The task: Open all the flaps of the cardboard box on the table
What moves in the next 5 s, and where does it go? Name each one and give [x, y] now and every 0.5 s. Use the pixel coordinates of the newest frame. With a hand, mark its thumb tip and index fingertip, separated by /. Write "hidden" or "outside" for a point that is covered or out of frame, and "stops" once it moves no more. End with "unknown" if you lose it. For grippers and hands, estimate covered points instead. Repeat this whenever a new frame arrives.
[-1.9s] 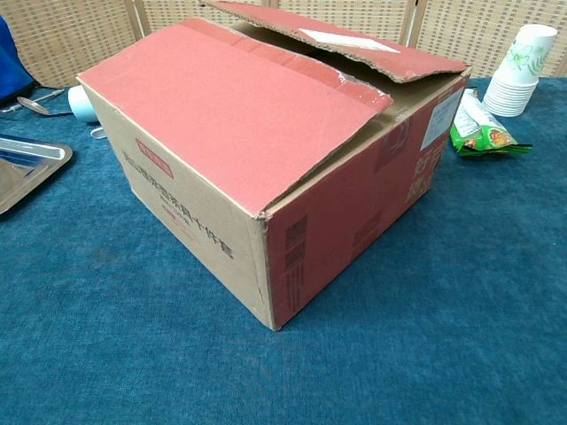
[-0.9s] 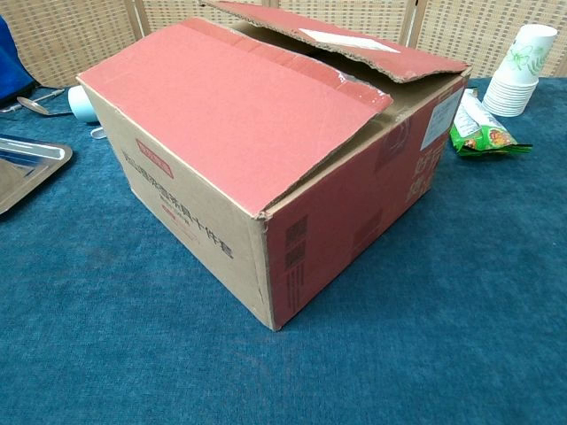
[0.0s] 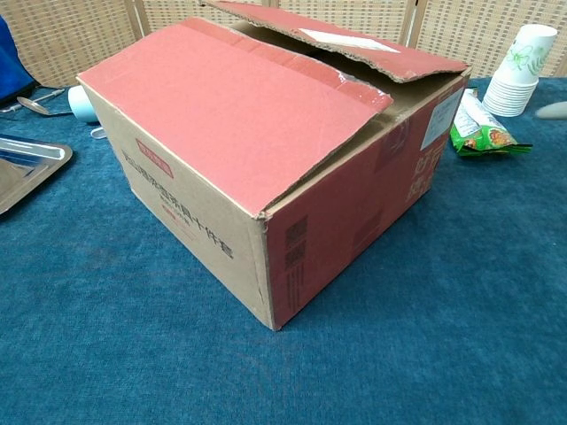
right robot hand: [538, 113]/[565, 27] [478, 98]/[523, 0] [446, 87]/[487, 0] [425, 89]/[465, 0] [401, 81]/[443, 0] [408, 58]/[447, 0] [423, 18]/[461, 0] outside outside outside outside

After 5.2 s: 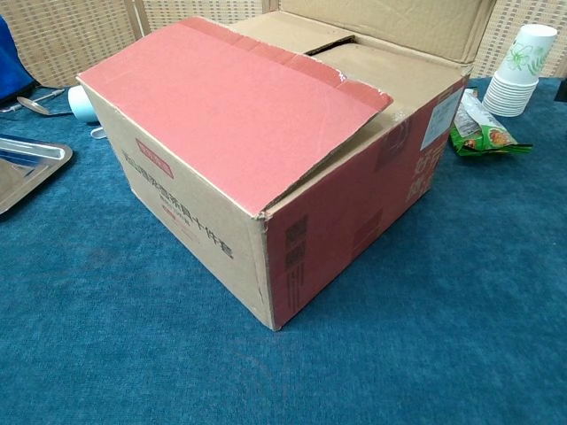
left robot hand: outside outside outside outside outside outside outside outside outside [5, 34]/[21, 0] [66, 23]/[79, 3]
right robot hand: outside outside [490, 9]/[514, 0] [524, 6]/[549, 0] outside outside outside outside outside outside outside

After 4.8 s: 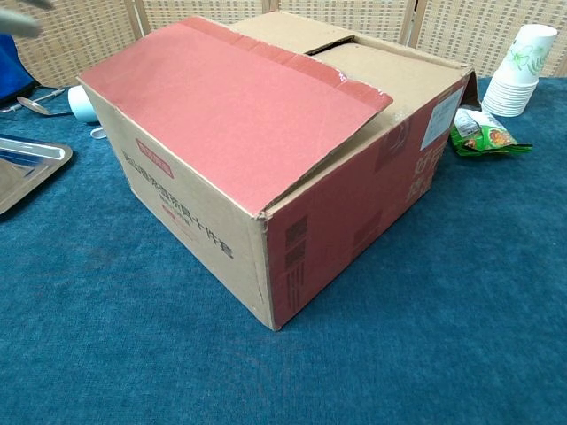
left robot hand: [36, 30]/[50, 4] [110, 12]/[122, 0] [168, 25]/[188, 0] [214, 43]/[226, 7] [215, 41]/[217, 23] [213, 33]/[219, 18] [219, 28]/[221, 13] [209, 29]/[214, 2] [208, 6]/[223, 0] [207, 0]/[233, 4] [202, 0]/[237, 15]

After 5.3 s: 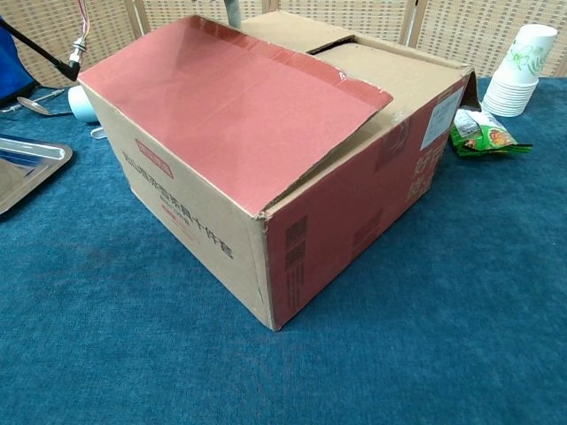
red and brown cardboard box: [274, 154] [272, 151] [270, 147] [266, 145] [265, 148] [262, 149] [261, 152] [246, 162] [241, 169] stops
left robot hand: [197, 0]/[236, 27] [184, 0]/[213, 4] [155, 0]/[177, 0] outside outside outside [18, 0]/[76, 4] [4, 46]/[49, 47] [0, 93]/[50, 83] [0, 109]/[65, 97] [0, 104]/[65, 76]

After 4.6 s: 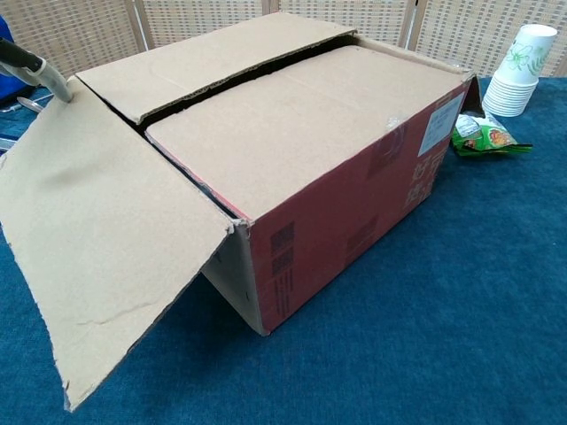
red and brown cardboard box: [245, 170] [241, 170] [241, 170] [241, 170] [241, 170] [241, 170] [241, 170] [239, 168] [236, 164] [231, 158] [230, 157]
left robot hand: [0, 111]/[68, 99] [0, 102]/[65, 70] [13, 96]/[91, 41] [51, 94]/[130, 33] [117, 112]/[196, 56] [165, 118]/[236, 65] [183, 115]/[255, 59] [182, 115]/[253, 60] [167, 83]/[236, 21] outside outside

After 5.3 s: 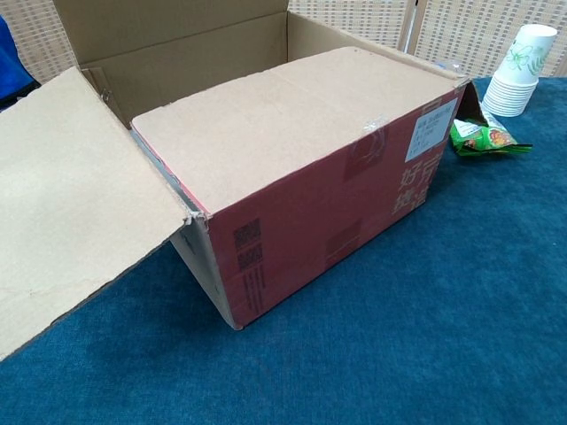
left robot hand: outside outside outside [192, 71]/[269, 10] [196, 85]/[271, 25] [175, 50]/[247, 0] [141, 15]/[213, 0] outside outside outside [92, 7]/[159, 0]

